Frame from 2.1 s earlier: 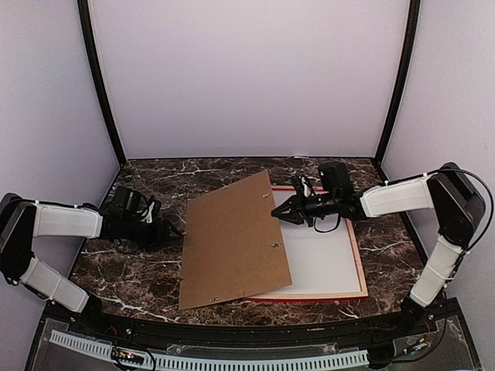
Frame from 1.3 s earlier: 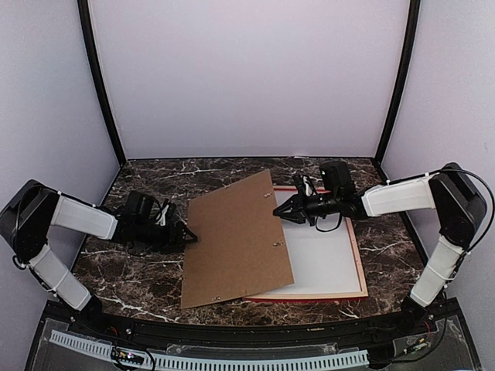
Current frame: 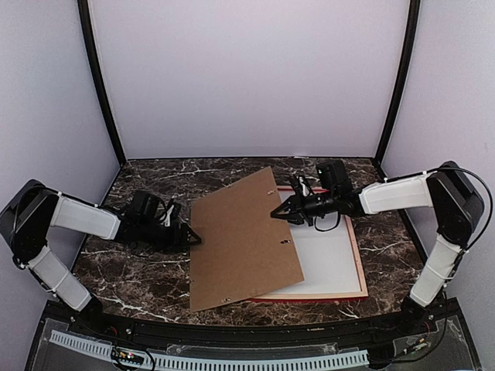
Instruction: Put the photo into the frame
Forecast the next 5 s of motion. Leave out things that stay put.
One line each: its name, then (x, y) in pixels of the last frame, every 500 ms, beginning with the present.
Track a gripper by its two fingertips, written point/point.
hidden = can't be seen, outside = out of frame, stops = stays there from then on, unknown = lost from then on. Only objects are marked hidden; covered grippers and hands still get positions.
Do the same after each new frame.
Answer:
brown backing board: (241, 238) (280, 213) (315, 192) (329, 190) (329, 192) (329, 193) (322, 198) (308, 206) (291, 212) (273, 219) (265, 225)
red-edged wooden picture frame: (302, 240) (302, 240) (302, 240) (302, 240) (301, 240) (297, 240) (280, 244) (261, 245) stops
robot's left gripper: (187, 246)/(200, 241) (179, 213)/(194, 209) (215, 231)/(233, 231) (237, 238)/(253, 241) (241, 237)/(253, 239) (242, 236)/(250, 237) (229, 237)/(235, 237) (204, 244)/(210, 243) (199, 243)/(212, 239) (181, 213)/(200, 209) (199, 198)/(218, 200)
robot's right gripper: (272, 215)/(273, 216) (313, 187)/(314, 188) (365, 172)/(365, 173) (369, 173)/(369, 174) (369, 175)/(369, 176) (368, 177)/(368, 177) (367, 177)/(367, 178) (347, 185)/(347, 185) (324, 192)/(324, 193) (308, 199)/(308, 199) (301, 201)/(301, 202)

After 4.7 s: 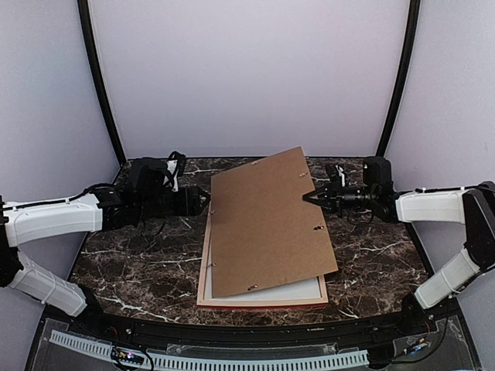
brown backing board: (266, 222) (265, 227) (265, 231) (264, 233) (262, 233) stops
robot's left gripper: (189, 198)/(209, 198) (202, 206)/(221, 208) (200, 208)/(220, 210) (200, 210)/(220, 213) (200, 212)/(219, 214) stops
robot's right gripper: (304, 199)/(304, 199) (300, 203)/(301, 203) (302, 211)/(302, 211) (301, 211)/(301, 211) (299, 213)/(299, 214) (299, 215)/(299, 216) (299, 218)/(299, 218) (298, 219)/(299, 220) (297, 217)/(297, 217) stops

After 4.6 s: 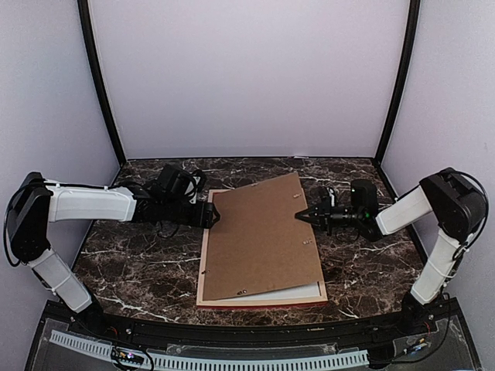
robot's left gripper: (199, 215)/(219, 217) (199, 215)/(219, 218) (199, 215)/(219, 218) (204, 225)/(223, 229) (207, 222)/(226, 228) (207, 222)/(226, 229) (210, 228)/(229, 232) (208, 228)/(226, 232) (203, 243)/(222, 247) (199, 266)/(219, 271) (203, 268)/(223, 273)

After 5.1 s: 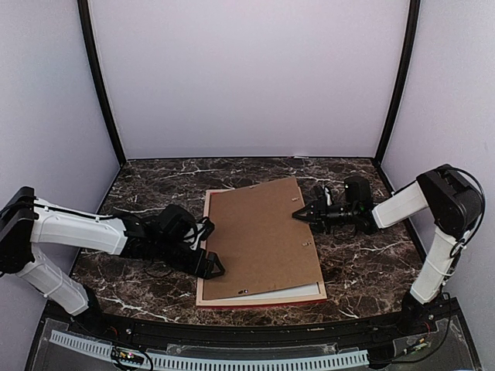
robot's left gripper: (204, 267)/(224, 273) (207, 274)/(228, 279) (204, 273)/(226, 277) (195, 240)/(220, 245) (191, 243)/(215, 246) (198, 246)/(222, 249) (198, 243)/(222, 247) (215, 232)/(238, 235) (241, 244)/(262, 248) stops
robot's right gripper: (293, 216)/(295, 221) (293, 216)/(295, 221) (293, 217)/(296, 222) (294, 219)/(297, 224) (291, 223)/(296, 229) (288, 225)/(294, 231) (285, 225)/(294, 232) (284, 225)/(294, 231) (283, 225)/(295, 231) (286, 225)/(299, 230) (291, 218)/(306, 222)

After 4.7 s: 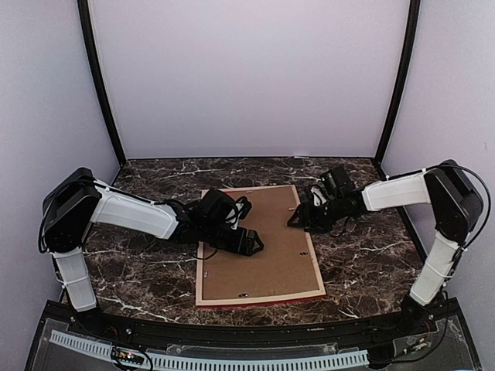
brown backing board: (256, 241) (255, 242) (255, 243) (255, 243) (257, 245) (260, 250) stops
red-edged wooden picture frame: (255, 242) (255, 242) (255, 242) (255, 242) (257, 244) (260, 250) stops
robot's left gripper: (241, 244)/(262, 247) (236, 245)/(257, 249) (217, 227)/(241, 233) (188, 216)/(214, 221) (179, 211)/(205, 215) (185, 217)/(209, 222) (197, 226)/(217, 232) (198, 230)/(213, 235) stops
robot's right gripper: (288, 224)/(302, 229) (293, 217)/(310, 220) (298, 214)/(318, 215) (296, 218)/(312, 218) (299, 222)/(306, 222) (306, 230)/(311, 230) stops

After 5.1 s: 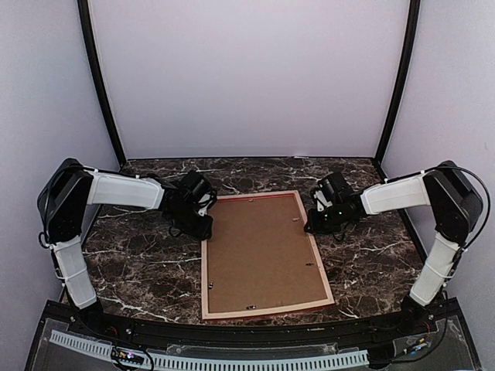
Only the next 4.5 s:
robot's left gripper: (201, 233)/(209, 236) (201, 233)/(210, 236) (199, 228)/(216, 234) (200, 246)/(221, 255) (196, 274)/(219, 287) (199, 278)/(214, 287) (199, 280)/(210, 285) (198, 278)/(212, 286) (193, 253)/(212, 259) (197, 253)/(208, 255)

